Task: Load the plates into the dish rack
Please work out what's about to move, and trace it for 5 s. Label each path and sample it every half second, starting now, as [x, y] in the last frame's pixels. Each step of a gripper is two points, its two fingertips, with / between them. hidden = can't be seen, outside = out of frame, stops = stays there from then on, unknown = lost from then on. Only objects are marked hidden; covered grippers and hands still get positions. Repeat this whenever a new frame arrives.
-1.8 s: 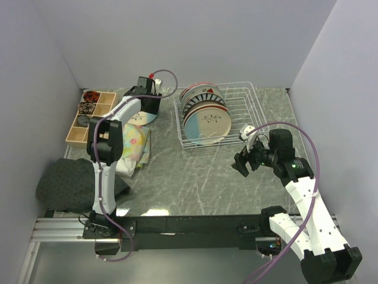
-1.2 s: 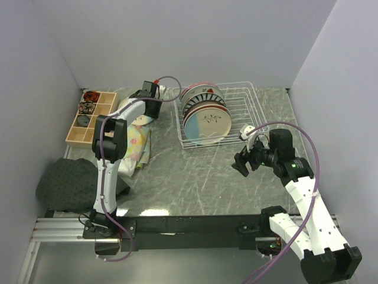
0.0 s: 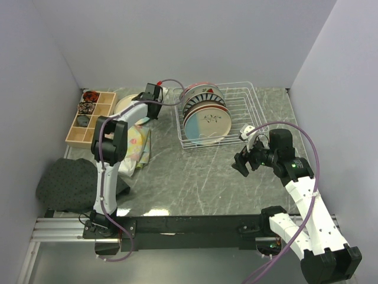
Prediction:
cream and blue plate with sprig motif: [133, 110] [132, 110] [135, 112] [142, 118] [140, 117] [140, 117] [140, 117] [138, 116] [139, 122] [142, 131] [146, 138]
pastel floral cloth: [129, 149] [129, 149] [128, 149] [126, 151] [126, 151] [126, 151] [126, 151] [126, 151] [127, 155] [129, 160] [129, 162]
robot's left gripper: [151, 116]/[151, 116] [148, 108]/[148, 108] [149, 107]/[149, 107] [151, 123]/[153, 125] [144, 126]/[153, 132] [146, 127]/[153, 134] [148, 125]/[153, 132] [149, 127]/[150, 128] [145, 120]/[146, 121] [149, 131]/[150, 132] [150, 139]/[151, 140]

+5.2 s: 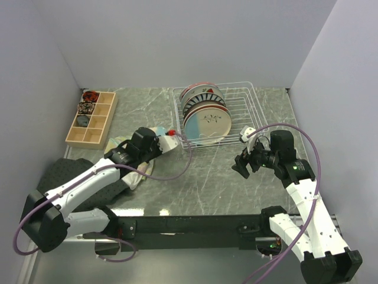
cream and blue plate with sprig motif: [148, 141] [159, 158] [162, 162] [162, 163] [158, 165] [158, 166] [158, 169] [158, 170] [158, 170] [158, 170] [159, 166]
robot's left gripper: [153, 146]/[154, 147] [165, 170]/[166, 171] [172, 183]/[172, 183] [171, 180]/[172, 181] [160, 186]/[160, 186] [168, 178]/[168, 179] [158, 155]/[171, 166] [139, 167]/[154, 158] [131, 174]/[140, 163] [135, 178]/[141, 170] [138, 170]/[139, 170]
robot's right gripper: [232, 167]/[243, 151] [232, 167]/[243, 152] [229, 174]/[237, 159] [218, 190]/[215, 169] [191, 184]/[188, 165] [193, 173]/[193, 153] [210, 176]/[208, 155] [201, 175]/[201, 154] [202, 179]/[203, 160] stops

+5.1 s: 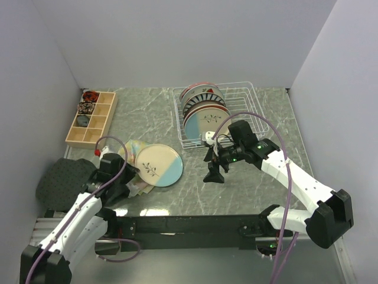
cream and blue plate with sprig motif: [159, 165] [164, 169] [169, 166] [170, 165] [170, 165] [171, 165] [170, 166] [171, 163] [159, 162] [163, 144] [171, 125]
robot's left gripper: [138, 170]/[138, 170] [142, 169]/[142, 169] [148, 168]/[148, 168] [149, 168]/[149, 168] [149, 167]/[149, 167] [146, 169]/[151, 158] [149, 171]/[154, 158] [155, 162]/[156, 160] [145, 160]/[147, 158] [146, 139]/[148, 140] [166, 111]/[167, 114]
robot's right gripper: [203, 180]/[204, 161] [203, 182]/[204, 163] [189, 195]/[188, 173] [173, 190]/[173, 170] [176, 174]/[177, 169] [177, 175]/[177, 172] [176, 174]/[176, 172] [176, 173]/[176, 170] [174, 191]/[174, 169] [208, 170]/[211, 145] [220, 157]/[230, 135]

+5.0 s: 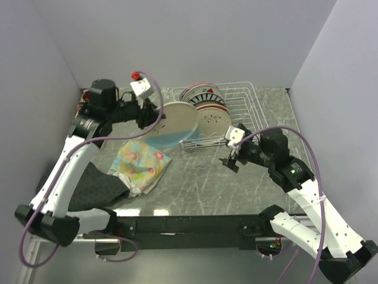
cream and blue plate with sprig motif: [170, 125] [193, 121] [207, 122] [210, 121] [210, 122] [209, 126] stops
robot's left gripper: [164, 113]/[165, 115] [195, 102]/[195, 105] [208, 113]/[209, 116] [211, 107]/[211, 110] [211, 111]/[212, 114] [210, 117]/[211, 119] [211, 119]/[211, 122] [210, 109]/[216, 122] [200, 85]/[211, 106] [122, 124]/[142, 125] [106, 135]/[128, 133]
robot's right gripper: [219, 158]/[229, 136] [234, 144]/[249, 127] [241, 143]/[258, 126] [240, 145]/[256, 128] [240, 145]/[256, 128] [240, 145]/[256, 128] [240, 146]/[256, 129] [241, 146]/[256, 129] [244, 144]/[260, 128] [276, 127]/[301, 131] [285, 131]/[308, 140]

